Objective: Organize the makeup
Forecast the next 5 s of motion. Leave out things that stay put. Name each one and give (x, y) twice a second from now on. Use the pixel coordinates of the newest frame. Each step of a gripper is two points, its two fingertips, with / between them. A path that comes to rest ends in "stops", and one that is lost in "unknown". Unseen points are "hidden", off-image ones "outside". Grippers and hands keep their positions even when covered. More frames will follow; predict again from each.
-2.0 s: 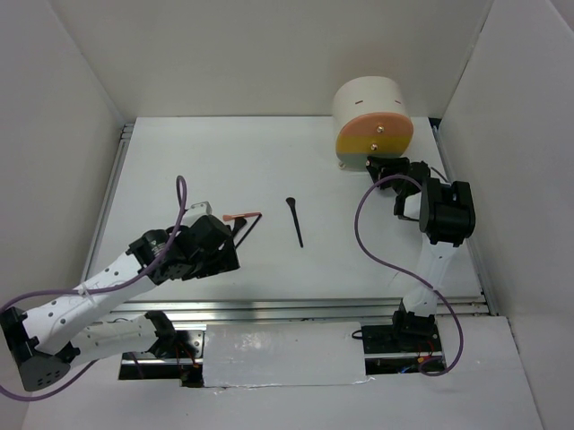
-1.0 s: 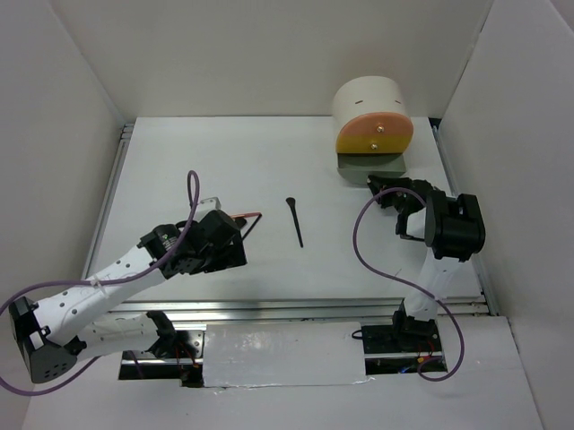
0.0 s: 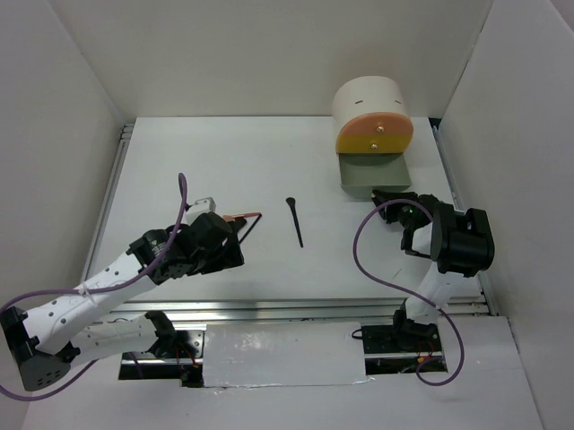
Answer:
large black makeup brush: (228, 242) (228, 242) (228, 242) (228, 242) (228, 242) (222, 236) (230, 208) (274, 193) (283, 191) (287, 191) (355, 178)
robot's left gripper: (210, 264)/(242, 256) (209, 264)/(242, 257) (208, 267)/(241, 260) (208, 244)/(240, 239) (213, 236)/(236, 235) (219, 233)/(225, 233) (224, 207)/(229, 206) (273, 185)/(277, 183) (283, 183)/(287, 181) (260, 166)/(285, 154) (230, 193)/(259, 181)
robot's right gripper: (377, 190)/(376, 196) (377, 184)/(374, 206) (367, 173)/(371, 195) (309, 183)/(334, 195) (310, 186)/(333, 197) (334, 179)/(359, 193) (309, 187)/(332, 196) (277, 204)/(289, 202) (276, 202)/(279, 202) (282, 201)/(284, 201) (353, 168)/(356, 172)

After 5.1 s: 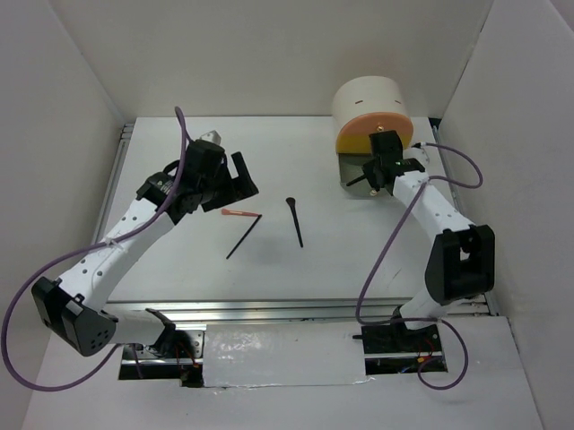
thin black makeup brush: (244, 236) (244, 236) (244, 236) (244, 236) (244, 236) (245, 237) (249, 239) (262, 232) (284, 208) (289, 201) (310, 184)
robot's left gripper: (227, 200)/(257, 189) (222, 206)/(253, 198) (220, 212)/(251, 206) (221, 222)/(251, 217) (233, 232)/(258, 232) (244, 229)/(258, 230) (249, 234)/(252, 234) (267, 215)/(270, 215) (287, 194)/(289, 193) (277, 197)/(301, 187) (255, 165)/(283, 153)
robot's right gripper: (369, 172)/(371, 176) (379, 166)/(381, 170) (369, 159)/(373, 172) (361, 147)/(370, 170) (321, 169)/(339, 184) (322, 181)/(340, 193) (320, 180)/(338, 192) (305, 204)/(317, 211) (279, 219)/(286, 221) (278, 215)/(279, 215) (302, 190)/(303, 190)

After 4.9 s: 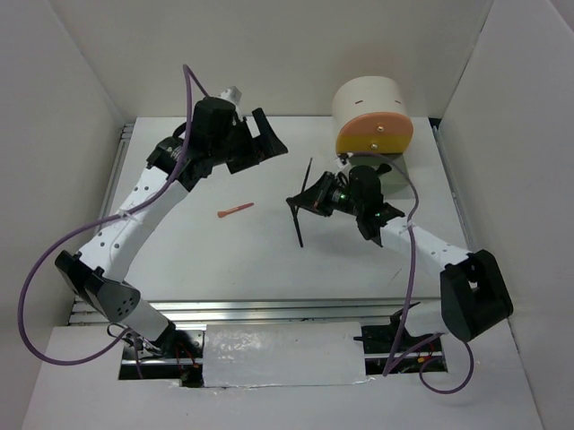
thin black makeup brush: (303, 188) (363, 156) (374, 164) (372, 167) stops
small pink makeup brush: (235, 210) (235, 210) (235, 210) hidden hidden (235, 210) (235, 210) (235, 212) (235, 217) (239, 228) (279, 225)
robot's left gripper: (258, 162)/(287, 149) (241, 199)/(271, 189) (233, 208)/(263, 199) (231, 213)/(261, 205) (232, 220)/(262, 213) (220, 200)/(247, 188) (226, 217)/(243, 196) (225, 224)/(238, 202) (228, 224)/(233, 214) (236, 226)/(238, 225) (278, 222)/(280, 221)
robot's right gripper: (293, 199)/(294, 199) (355, 157)/(356, 158) (366, 168)/(366, 170) (361, 160)/(366, 176) (348, 148)/(357, 164) (329, 194)/(342, 208) (327, 197)/(340, 210) (317, 204)/(330, 215) (314, 206)/(326, 218) (308, 206)/(322, 217) (281, 223)/(292, 230)

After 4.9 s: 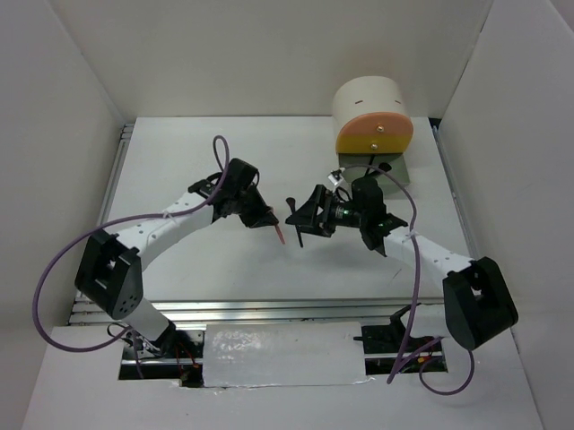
small pink makeup brush: (277, 226) (287, 222) (281, 219) (281, 216) (287, 210) (334, 176) (364, 169) (374, 174) hidden hidden hidden
medium black makeup brush: (295, 219) (295, 219) (295, 219) (295, 219) (295, 219) (295, 219) (295, 219) (295, 219) (295, 219) (283, 231) (304, 216)
robot's left gripper: (273, 222)/(275, 220) (285, 219)/(287, 218) (278, 216)/(280, 214) (280, 213)/(283, 212) (270, 218)/(293, 203) (258, 173)/(286, 156) (251, 200)/(281, 188) (260, 212)/(290, 203) (282, 211)/(307, 206) (282, 221)/(282, 221) (311, 197)/(311, 197)
robot's right gripper: (287, 219)/(299, 228) (275, 226)/(281, 230) (281, 216)/(291, 218) (281, 224)/(289, 225) (279, 222)/(280, 222) (318, 192)/(319, 193) (366, 168)/(368, 170) (362, 153)/(376, 174) (355, 181)/(369, 202) (343, 173)/(357, 193) (309, 199)/(322, 211)

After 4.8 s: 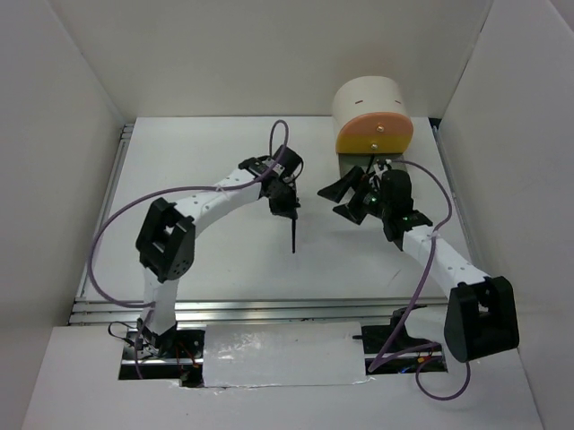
medium black makeup brush: (294, 224) (323, 199) (325, 197) (343, 173) (370, 146) (370, 160) (363, 172) (363, 172) (363, 172) (365, 171) (365, 168)
robot's left gripper: (295, 216)/(295, 216) (324, 191)/(324, 191) (304, 192)/(329, 183) (272, 159)/(298, 143) (246, 198)/(273, 182) (240, 207)/(266, 192) (239, 208)/(266, 193) (238, 211)/(264, 195) (231, 219)/(258, 204) stops
robot's right gripper: (320, 191)/(334, 207) (296, 205)/(303, 208) (299, 206)/(300, 207) (314, 186)/(315, 186) (355, 146)/(356, 148) (357, 152)/(360, 165) (360, 150)/(365, 169) (371, 189)/(371, 189) (391, 199)/(391, 199) (387, 192)/(387, 192) (385, 187)/(385, 187)

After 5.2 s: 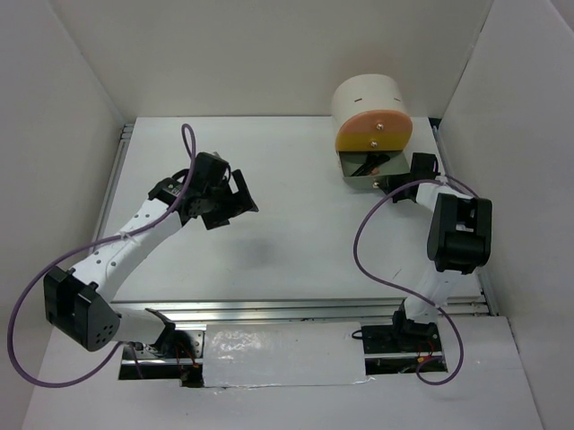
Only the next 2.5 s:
grey-green organizer drawer: (374, 169) (372, 164) (370, 160) stops
robot's left gripper: (228, 222)/(256, 208) (230, 221)/(259, 207) (230, 217)/(259, 204) (226, 219)/(255, 206) (209, 194)/(242, 186) (158, 193)/(195, 184)
robot's right gripper: (383, 185)/(383, 185) (382, 168)/(382, 168) (379, 157)/(379, 157) (377, 159)/(377, 159) (384, 142)/(389, 161) (414, 179)/(445, 191)

